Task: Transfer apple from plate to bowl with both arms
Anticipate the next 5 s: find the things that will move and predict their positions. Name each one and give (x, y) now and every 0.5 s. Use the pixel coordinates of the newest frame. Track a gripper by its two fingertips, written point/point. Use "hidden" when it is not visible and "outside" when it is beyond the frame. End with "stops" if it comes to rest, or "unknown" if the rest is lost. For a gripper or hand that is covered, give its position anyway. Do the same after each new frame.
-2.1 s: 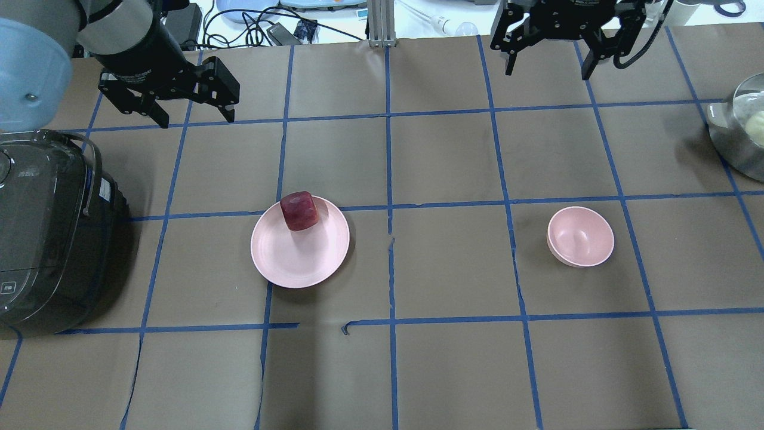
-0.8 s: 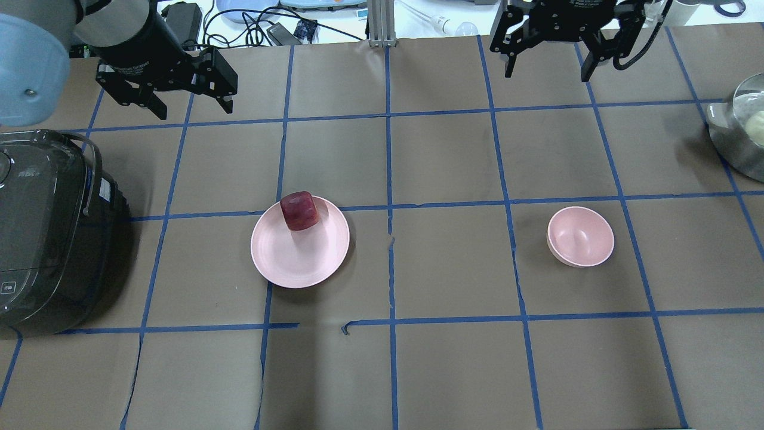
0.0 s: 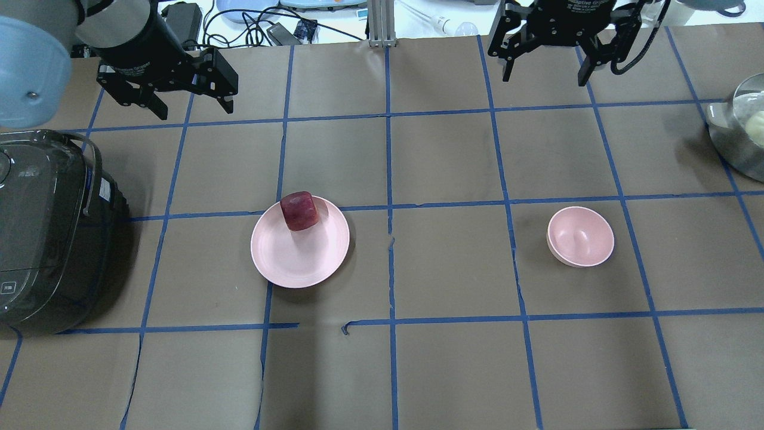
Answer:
red apple: (300, 210) (300, 210) (300, 210) (300, 210) (300, 210) (300, 210) (300, 210) (300, 210) (299, 211) (294, 209) (291, 188)
small pink bowl: (580, 237) (580, 237) (580, 237) (580, 237) (580, 237) (580, 237) (580, 237) (580, 237) (576, 237) (573, 235) (564, 225)
robot's left gripper: (169, 115)/(229, 108) (170, 117)/(230, 111) (169, 119)/(229, 112) (171, 120)/(231, 113) (168, 119)/(228, 112) (188, 142)/(244, 133) (244, 186)/(289, 169) (273, 208)/(314, 190) (280, 218)/(319, 202) (281, 217)/(310, 206) (278, 193)/(308, 183)
robot's right gripper: (509, 76)/(578, 81) (510, 77)/(578, 82) (510, 78)/(579, 84) (508, 84)/(577, 89) (510, 86)/(578, 91) (517, 93)/(584, 97) (561, 149)/(616, 152) (578, 215)/(622, 220) (582, 235)/(610, 238) (588, 238)/(605, 239) (594, 230)/(597, 231)

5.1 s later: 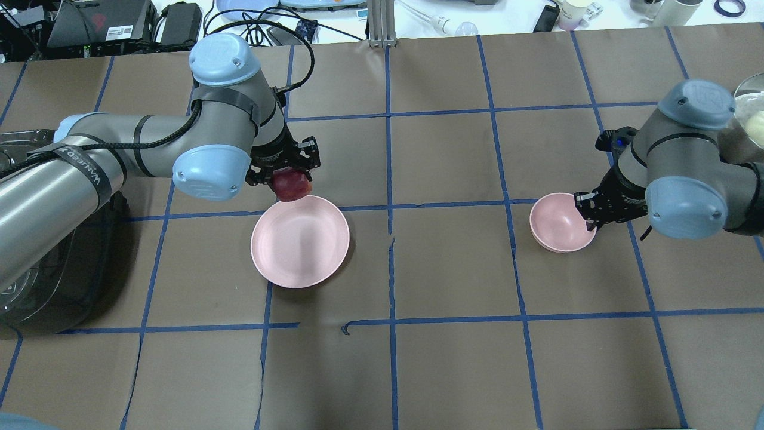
red apple: (290, 183) (302, 169) (304, 166) (325, 170) (351, 175) (405, 189) (440, 220) (449, 233) stops
small pink bowl: (562, 222) (508, 221) (462, 229) (452, 231) stops
robot's left gripper: (277, 187)/(308, 178) (288, 171)/(320, 163) (291, 167)/(324, 159) (293, 170)/(326, 163) (331, 178)/(363, 166) (391, 194)/(422, 179) (424, 222)/(454, 209) (432, 234)/(464, 222) (426, 229)/(470, 216) (378, 192)/(424, 181) (266, 154)/(313, 143)
robot's right gripper: (589, 227)/(592, 227) (537, 225)/(539, 225) (483, 236)/(485, 237) (476, 230)/(488, 233) (470, 187)/(516, 193) (473, 133)/(541, 139) (479, 105)/(546, 110) (491, 95)/(558, 99) (504, 95)/(572, 97) (508, 100)/(576, 102) (509, 109)/(577, 111)

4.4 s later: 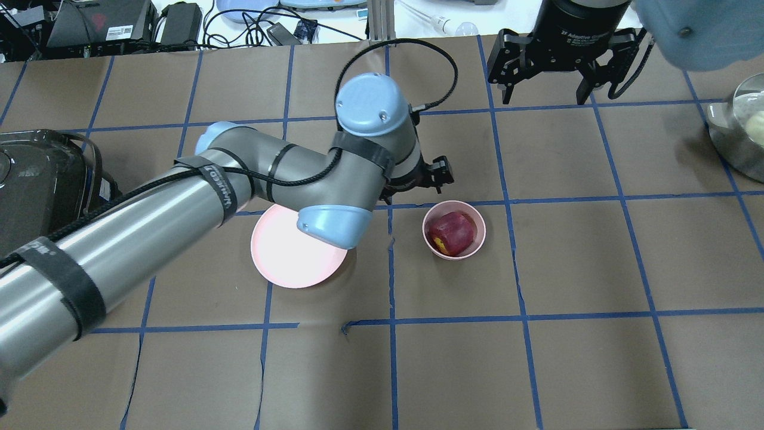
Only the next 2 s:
robot's left gripper: (392, 199)/(437, 188) (282, 158)/(328, 147) (188, 134)/(246, 123) (163, 131)/(227, 121) (164, 138)/(227, 127)

